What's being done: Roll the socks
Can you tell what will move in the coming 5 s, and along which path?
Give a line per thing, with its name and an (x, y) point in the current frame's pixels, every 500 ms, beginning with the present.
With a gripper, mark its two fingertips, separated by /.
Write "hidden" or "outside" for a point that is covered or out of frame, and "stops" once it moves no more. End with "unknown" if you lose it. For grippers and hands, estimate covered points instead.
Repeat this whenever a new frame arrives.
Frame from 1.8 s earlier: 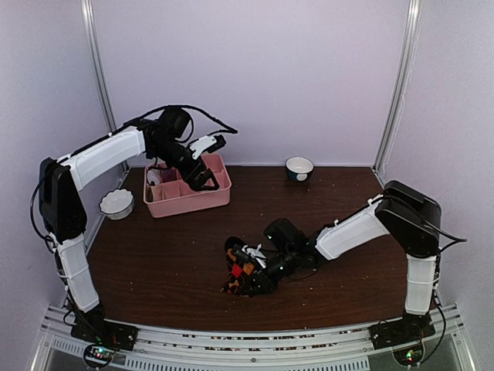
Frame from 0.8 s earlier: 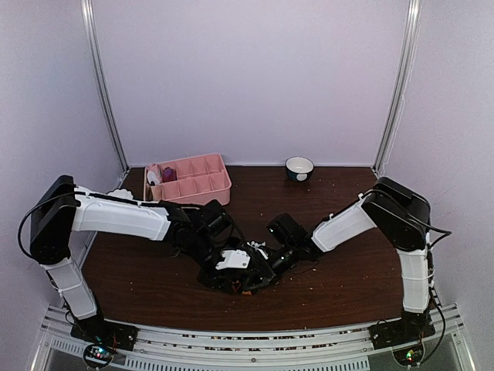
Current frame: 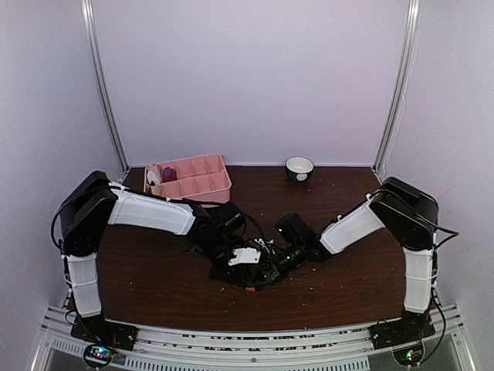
black argyle socks: (246, 268) (249, 266) (249, 266) (248, 266) (247, 266) (246, 266) (243, 269) (240, 271) (239, 268) (236, 261) (238, 262)
robot's left gripper: (242, 282)/(241, 285) (244, 277)/(244, 279) (244, 277)/(244, 278) (240, 277)/(240, 278) (239, 277)/(239, 278) (238, 278)/(238, 278) (234, 282)/(234, 282) (232, 283)/(232, 284) (230, 282)/(231, 283) (216, 254)/(216, 263) (223, 269)/(220, 282)
robot's right gripper: (248, 286)/(250, 285) (252, 279)/(256, 278) (266, 275)/(283, 265) (293, 260)/(316, 251) (304, 237)/(327, 230) (263, 272)/(273, 254) (242, 288)/(244, 273) (243, 287)/(243, 277) (240, 283)/(240, 281) (243, 282)/(243, 281) (242, 277)/(243, 276)

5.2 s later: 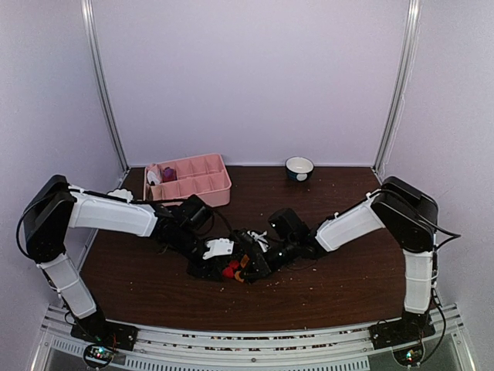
robot's left gripper: (225, 266)/(222, 280) (232, 267)/(229, 279) (234, 271)/(233, 274) (238, 271)/(238, 272) (236, 271)/(236, 271) (234, 273)/(234, 273) (233, 277)/(233, 278) (232, 278)/(232, 278) (232, 278)/(232, 278) (232, 278)/(232, 278) (224, 244)/(221, 260)
robot's right gripper: (241, 277)/(242, 277) (240, 276)/(241, 276) (240, 276)/(241, 276) (254, 274)/(258, 273) (279, 253)/(302, 242) (278, 267)/(297, 249) (239, 284)/(243, 266) (237, 292)/(237, 278) (238, 283)/(238, 274) (239, 282)/(239, 279) (236, 286)/(236, 284)

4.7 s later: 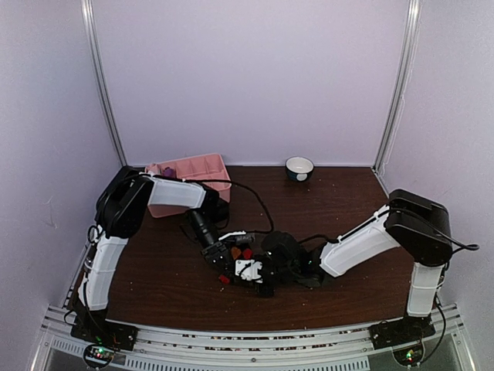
robot's left gripper: (231, 275)/(230, 277) (215, 231)/(215, 253) (195, 225)/(198, 254) (225, 260)/(219, 282) (232, 269)/(228, 285) (233, 272)/(231, 280) (234, 273)/(234, 276) (234, 272)/(234, 273) (232, 271)/(232, 272) stops
robot's right gripper: (238, 284)/(238, 282) (235, 287)/(235, 286) (236, 284)/(236, 283) (239, 281)/(239, 281) (238, 279)/(239, 279) (237, 277)/(239, 278) (243, 273)/(248, 274) (261, 271)/(270, 268) (292, 230)/(316, 226) (263, 273)/(271, 255) (238, 280)/(240, 263)

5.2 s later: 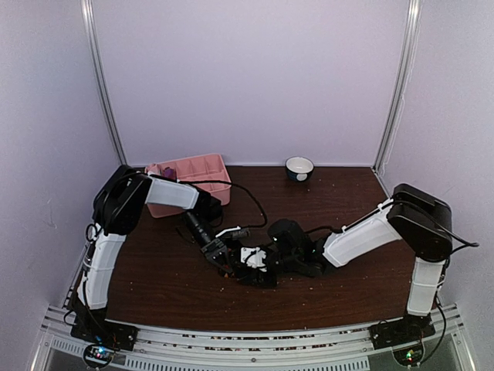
black argyle socks: (237, 260) (235, 262) (232, 266) (230, 275) (228, 273) (225, 270) (226, 270) (227, 270) (229, 268) (226, 267) (224, 267)
robot's left gripper: (230, 272)/(230, 272) (229, 273)/(229, 274) (218, 253)/(219, 258) (228, 252)/(229, 257) (235, 243)/(235, 250) (215, 226)/(213, 238) (218, 268)/(214, 278) (226, 273)/(225, 278) (229, 273)/(229, 274) (227, 273)/(227, 274) (221, 272)/(221, 273)
robot's right gripper: (239, 281)/(239, 266) (238, 277)/(238, 270) (238, 281)/(238, 278) (236, 291)/(237, 288) (231, 288)/(232, 286) (231, 285)/(232, 284) (228, 282)/(229, 282) (231, 281)/(232, 281) (236, 275)/(241, 276) (263, 266)/(281, 260) (289, 246)/(317, 239)

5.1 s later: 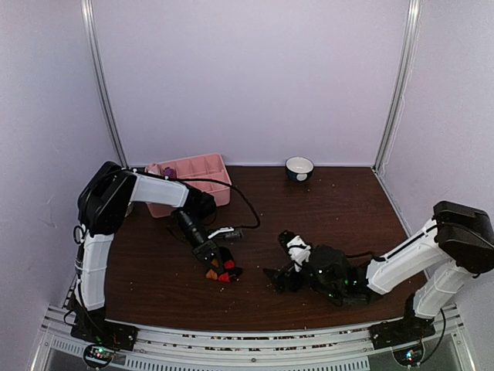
black argyle socks: (223, 267) (222, 267) (220, 264) (217, 262) (216, 266) (217, 272) (215, 272) (213, 271) (221, 273) (232, 276) (234, 276)
robot's left gripper: (221, 272)/(221, 273) (221, 272)/(222, 273) (221, 272)/(221, 273) (215, 264)/(214, 266) (199, 231)/(198, 246) (191, 231)/(194, 250) (185, 213)/(190, 241) (206, 260)/(201, 280) (212, 268)/(211, 272) (231, 271)/(230, 275) (230, 271)/(228, 280)
robot's right gripper: (265, 269)/(290, 249) (223, 288)/(228, 265) (223, 285)/(224, 273) (221, 278)/(222, 272) (220, 275)/(221, 273) (222, 286)/(222, 286) (218, 283)/(219, 283) (215, 274)/(216, 275) (218, 271)/(218, 272) (237, 272)/(238, 273) (238, 272)/(238, 273)

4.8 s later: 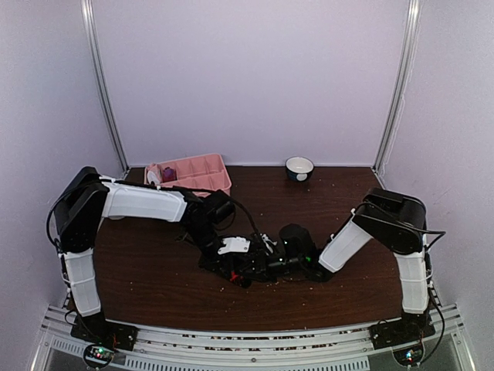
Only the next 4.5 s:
black argyle socks: (234, 276) (233, 275) (234, 275) (235, 274) (233, 279) (229, 282) (226, 284) (223, 282) (221, 279) (219, 277)
robot's left gripper: (231, 272)/(229, 279) (230, 269)/(226, 282) (228, 273)/(228, 275) (229, 275)/(229, 276) (225, 289)/(225, 289) (225, 289)/(225, 289) (225, 288)/(225, 289) (225, 288)/(225, 288) (219, 266)/(217, 281) (189, 222)/(196, 243)
robot's right gripper: (238, 272)/(238, 273) (237, 272)/(238, 272) (239, 270)/(242, 272) (264, 272)/(272, 271) (297, 247)/(322, 245) (244, 305)/(258, 274) (230, 304)/(232, 283) (236, 297)/(237, 286) (233, 291)/(233, 288) (230, 287)/(231, 285)

